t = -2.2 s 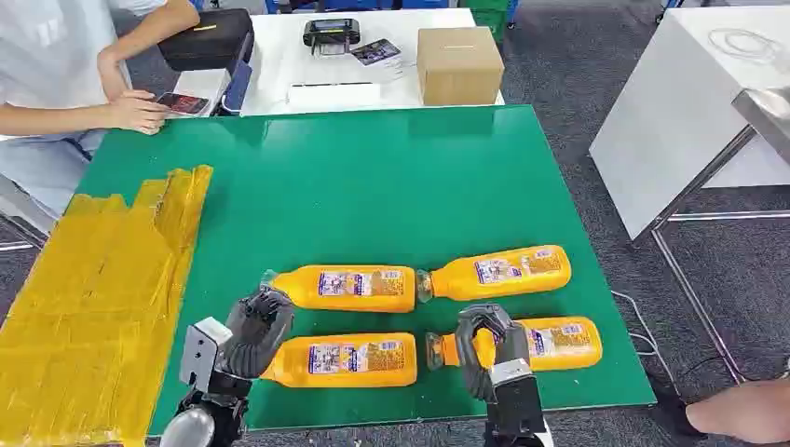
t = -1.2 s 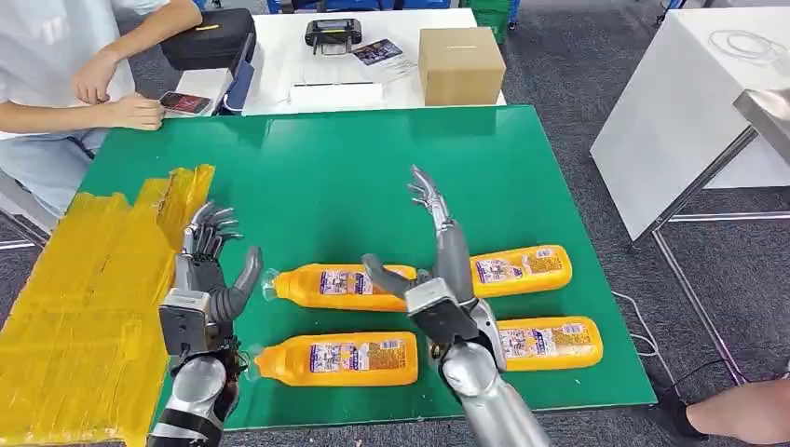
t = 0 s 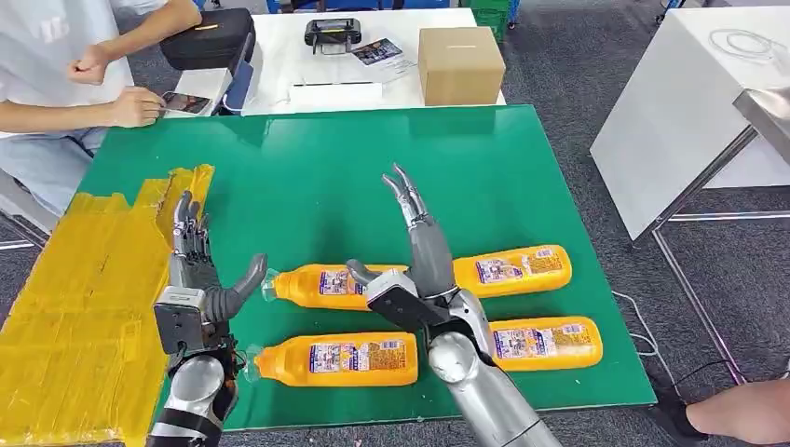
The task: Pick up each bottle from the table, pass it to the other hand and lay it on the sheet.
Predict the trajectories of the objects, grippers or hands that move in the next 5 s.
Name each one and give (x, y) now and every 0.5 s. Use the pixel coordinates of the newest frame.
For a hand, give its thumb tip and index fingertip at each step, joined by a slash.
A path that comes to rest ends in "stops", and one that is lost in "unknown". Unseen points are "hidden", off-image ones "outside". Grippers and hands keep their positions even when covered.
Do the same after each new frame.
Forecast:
orange detergent bottle: (344, 288) (344, 288) (344, 288) (344, 288) (344, 288) (344, 288) (342, 281) (337, 266) (337, 261) (359, 218) (376, 209)
left robot hand: (262, 257)/(200, 206) (244, 243)/(176, 199) (241, 243)/(173, 200) (238, 243)/(169, 201) (237, 242)/(169, 200) (240, 239)/(173, 198) (242, 237)/(176, 198) (243, 237)/(176, 198) (242, 237)/(176, 198) (272, 240)/(219, 189) (305, 242)/(280, 179)
right robot hand: (349, 263)/(384, 177) (328, 315)/(310, 241) (330, 314)/(319, 244) (332, 314)/(328, 247) (338, 314)/(337, 252) (349, 314)/(344, 258) (355, 310)/(347, 257) (358, 297)/(346, 244) (358, 293)/(348, 237) (370, 260)/(385, 204) (375, 251)/(402, 199)
human hand on the right: (73, 65)/(70, 77) (90, 79)/(91, 91) (88, 79)/(90, 91) stops

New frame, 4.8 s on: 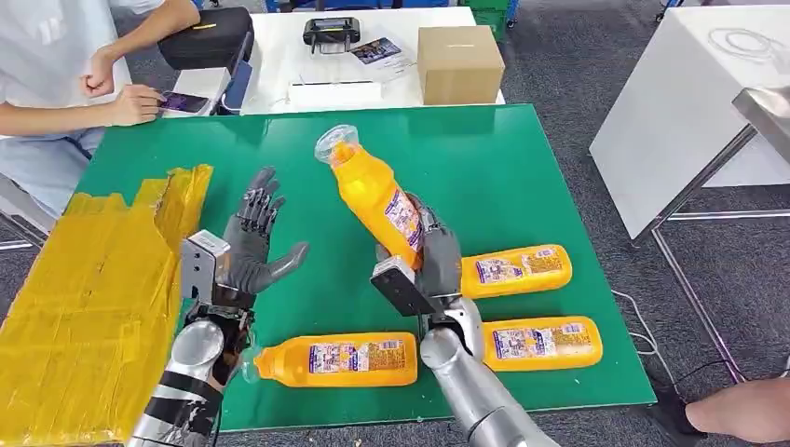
orange detergent bottle: (380, 206) (370, 214) (329, 232) (315, 234) (300, 232) (248, 224) (195, 217) (145, 223) (107, 282) (99, 286) (140, 294)
left robot hand: (306, 246)/(276, 183) (302, 237)/(286, 174) (311, 242)/(297, 181) (320, 245)/(313, 184) (308, 236)/(303, 194) (264, 231)/(241, 193) (220, 226)/(178, 193) (180, 235)/(131, 202) (157, 296)/(143, 248) (148, 304)/(138, 251) (181, 318)/(188, 267)
right robot hand: (379, 248)/(407, 198) (369, 254)/(394, 200) (342, 277)/(358, 215) (334, 280)/(346, 217) (332, 279)/(347, 214) (338, 277)/(370, 205) (344, 275)/(393, 195) (358, 274)/(420, 192) (404, 275)/(464, 212) (405, 278)/(467, 212) (391, 279)/(451, 208)
human hand on the left: (153, 90)/(165, 99) (156, 91)/(174, 100) (155, 90)/(171, 99) (157, 91)/(177, 100) (160, 91)/(188, 100) (159, 92)/(184, 101) (159, 92)/(180, 102) (157, 93)/(175, 103) stops

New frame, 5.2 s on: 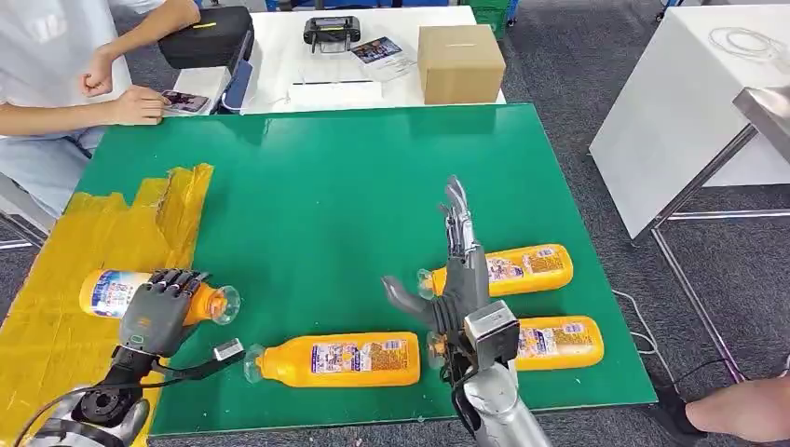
orange detergent bottle: (157, 298) (159, 297) (167, 290) (172, 289) (171, 294) (166, 296) (143, 296) (121, 295) (73, 204) (206, 101) (207, 101)
orange detergent bottle: (337, 361) (340, 357) (341, 358) (341, 359) (341, 359) (341, 359) (341, 359) (341, 359) (341, 359) (347, 353) (357, 332)
left robot hand: (194, 324)/(207, 274) (198, 323)/(213, 273) (206, 320)/(205, 263) (211, 323)/(196, 257) (206, 319)/(177, 252) (195, 277)/(125, 230) (207, 269)/(160, 225) (220, 261)/(194, 220) (226, 254)/(205, 216) stops
right robot hand: (385, 279)/(444, 206) (379, 279)/(438, 208) (377, 279)/(436, 210) (374, 282)/(433, 210) (370, 287)/(426, 210) (359, 301)/(403, 211) (341, 334)/(356, 248) (323, 367)/(310, 285) (346, 385)/(314, 316) (355, 385)/(317, 322) (365, 369)/(331, 306)
human hand on the left: (156, 93)/(170, 102) (156, 93)/(170, 102) (156, 93)/(171, 102) (155, 93)/(170, 102) (148, 101)/(162, 111) (120, 145)/(132, 161) (102, 221)/(98, 238) (84, 298)/(64, 315) (54, 147)/(47, 191) (200, 126)/(225, 142) (185, 112)/(193, 130)

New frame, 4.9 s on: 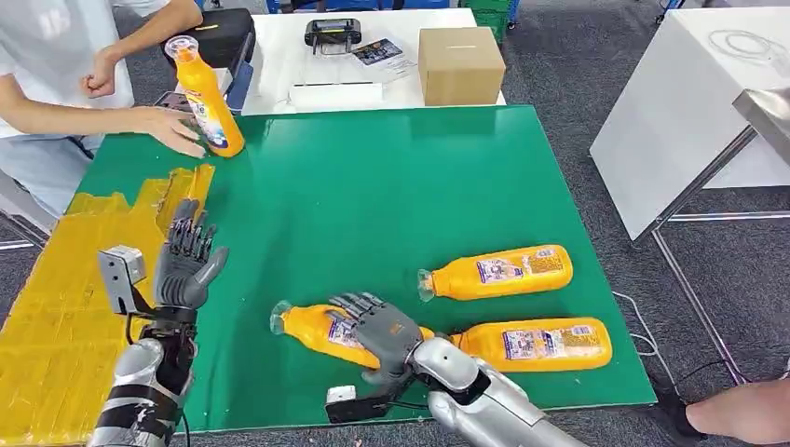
orange detergent bottle: (355, 336) (362, 316) (362, 319) (365, 311) (369, 304) (372, 298) (378, 279) (385, 251) (393, 223) (374, 226) (338, 238)
left robot hand: (225, 249)/(204, 212) (226, 256)/(201, 217) (226, 256)/(201, 217) (225, 255)/(202, 218) (224, 254)/(202, 219) (224, 254)/(202, 219) (236, 258)/(217, 217) (254, 263)/(242, 216) (273, 268)/(267, 214) (300, 272)/(299, 210) (312, 270)/(313, 207)
right robot hand: (364, 374)/(328, 311) (368, 351)/(339, 285) (368, 352)/(342, 285) (377, 343)/(354, 279) (384, 334)/(363, 274) (387, 328)/(366, 274) (388, 312)/(378, 260) (390, 292)/(398, 238) (391, 272)/(417, 215) (376, 274)/(396, 215) (349, 286)/(363, 224)
human hand on the left: (193, 116)/(200, 136) (157, 96)/(167, 105) (156, 95)/(167, 105) (161, 93)/(176, 100) (165, 92)/(183, 97) (165, 92)/(185, 100) (165, 92)/(186, 100) (165, 92)/(185, 98) stops

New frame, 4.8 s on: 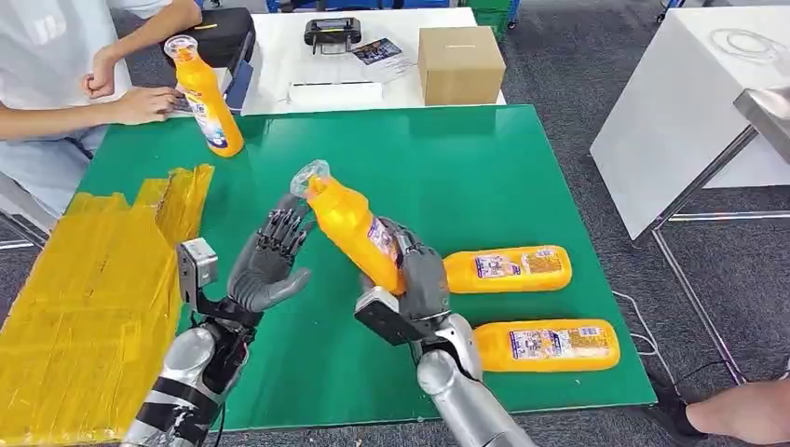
orange detergent bottle: (358, 232) (309, 247) (302, 247) (302, 247) (296, 245) (248, 231) (191, 242) (163, 256) (154, 273) (145, 290) (143, 295)
left robot hand: (309, 272)/(307, 209) (317, 268)/(322, 205) (322, 265)/(325, 205) (321, 263)/(321, 212) (319, 256)/(306, 204) (275, 249)/(244, 198) (234, 261)/(224, 208) (211, 269)/(200, 217) (198, 288)/(195, 234) (183, 311)/(189, 246) (178, 318)/(187, 248)
right robot hand: (367, 280)/(381, 220) (323, 294)/(336, 231) (314, 304)/(328, 240) (313, 304)/(325, 238) (310, 302)/(343, 219) (322, 296)/(367, 202) (338, 290)/(389, 194) (340, 293)/(391, 195) stops
human hand on the left: (164, 90)/(181, 94) (164, 93)/(181, 98) (160, 90)/(178, 98) (164, 91)/(182, 98) (163, 90)/(181, 97) (162, 90)/(178, 96) (161, 90)/(178, 98) (156, 90)/(168, 99) stops

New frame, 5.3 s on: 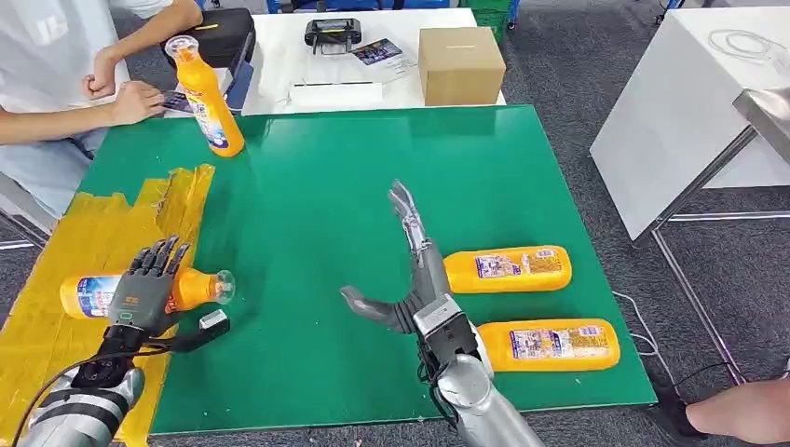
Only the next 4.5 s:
orange detergent bottle: (144, 293) (157, 272) (148, 284) (133, 289) (75, 250) (109, 157) (152, 119) (154, 115) (157, 96) (159, 85)
left robot hand: (180, 316)/(188, 245) (188, 306)/(191, 245) (194, 302)/(188, 240) (206, 287)/(177, 225) (190, 267)/(121, 212) (221, 276)/(161, 220) (252, 285)/(209, 224) (262, 285)/(223, 221) (266, 281)/(227, 216) (268, 279)/(230, 212)
right robot hand: (343, 289)/(390, 194) (342, 289)/(389, 194) (343, 291)/(389, 195) (345, 292)/(391, 199) (354, 291)/(399, 203) (406, 305)/(425, 228) (459, 304)/(463, 234) (492, 291)/(496, 222) (506, 288)/(505, 228) (515, 286)/(511, 232)
human hand on the left: (153, 88)/(164, 99) (144, 90)/(157, 98) (105, 161)/(112, 177) (90, 254)/(80, 272) (58, 218)/(43, 248) (106, 155)/(118, 182) (141, 134)/(163, 155) (136, 122)/(147, 137) (147, 114)/(164, 132) (153, 110)/(174, 128)

